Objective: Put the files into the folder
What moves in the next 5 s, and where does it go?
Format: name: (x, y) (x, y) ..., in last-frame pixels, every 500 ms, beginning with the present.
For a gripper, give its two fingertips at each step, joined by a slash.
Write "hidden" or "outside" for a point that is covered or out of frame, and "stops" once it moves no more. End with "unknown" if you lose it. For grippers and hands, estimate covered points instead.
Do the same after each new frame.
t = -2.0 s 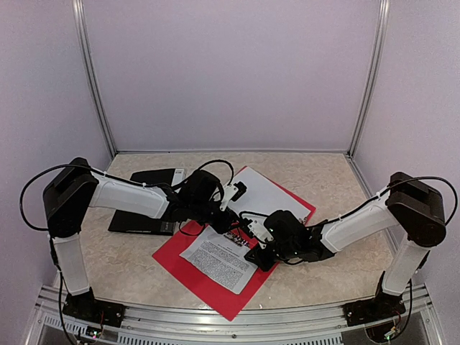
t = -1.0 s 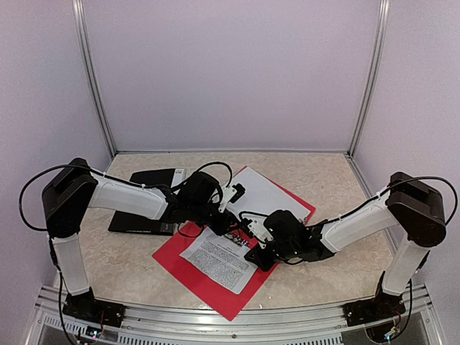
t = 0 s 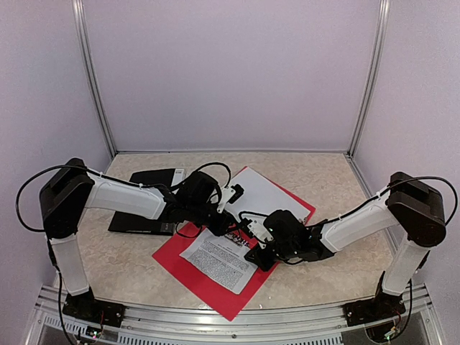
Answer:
robot's right gripper: (245, 259)/(248, 256) (244, 259)/(247, 256) (244, 259)/(247, 256) (244, 259)/(247, 256) (245, 259)/(247, 256) (244, 259)/(247, 256) (243, 259)/(249, 254) (241, 249)/(252, 240) (239, 247)/(250, 238) (238, 246)/(245, 240) (239, 244)/(243, 240)

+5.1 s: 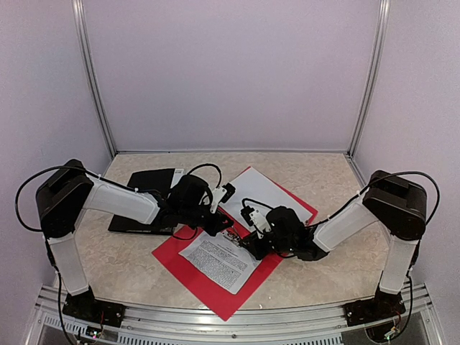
robot's left gripper: (232, 224)/(232, 224) (231, 224)/(231, 224) (231, 224)/(231, 224) (231, 224)/(231, 224) (227, 225)/(227, 225) (226, 226)/(226, 227) (227, 227)/(227, 227) (227, 227)/(227, 227) (228, 227)/(228, 227) (228, 226)/(228, 226) (222, 229)/(227, 231)

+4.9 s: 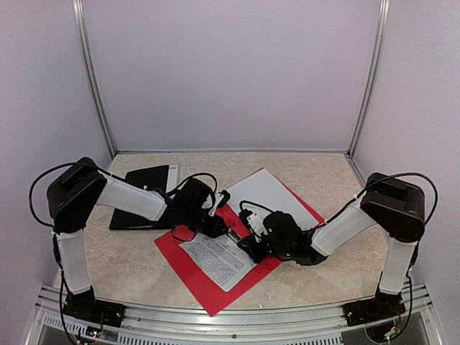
red folder: (239, 236) (238, 236) (237, 236) (237, 236) (238, 236) (241, 235) (251, 229) (270, 220) (277, 221) (278, 221) (279, 226)
printed paper sheet: (219, 256) (221, 255) (222, 251) (222, 251) (223, 251) (226, 249) (235, 238) hidden hidden hidden hidden
robot's left gripper: (223, 229)/(227, 231) (211, 219)/(222, 224) (171, 225)/(195, 227) (138, 248)/(163, 241) (154, 252)/(177, 243) (173, 242)/(189, 234) (188, 210)/(203, 201) (227, 174)/(244, 166) (258, 168)/(278, 161) (265, 167)/(287, 161) (235, 194)/(260, 193)
robot's right gripper: (240, 245)/(245, 242) (244, 249)/(257, 239) (253, 234)/(271, 224) (255, 238)/(273, 229) (255, 242)/(272, 232) (254, 245)/(270, 235) (255, 244)/(272, 235) (287, 201)/(308, 197) (314, 176)/(337, 174) (312, 181)/(335, 178) (306, 218)/(327, 215)

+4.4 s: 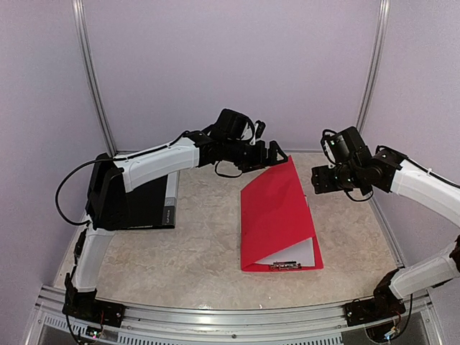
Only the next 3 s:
red folder: (278, 221) (278, 225) (279, 230) (262, 230) (253, 230) stops
robot's left gripper: (265, 166)/(287, 160) (242, 189)/(266, 188) (204, 202)/(230, 203) (192, 196)/(220, 197) (176, 189)/(205, 192) (146, 166)/(173, 168) (126, 156)/(152, 154)
robot's right gripper: (313, 180)/(335, 177) (307, 213)/(327, 210) (302, 234)/(319, 233) (285, 221)/(299, 224) (273, 203)/(294, 201) (303, 166)/(330, 159) (316, 163)/(344, 158)

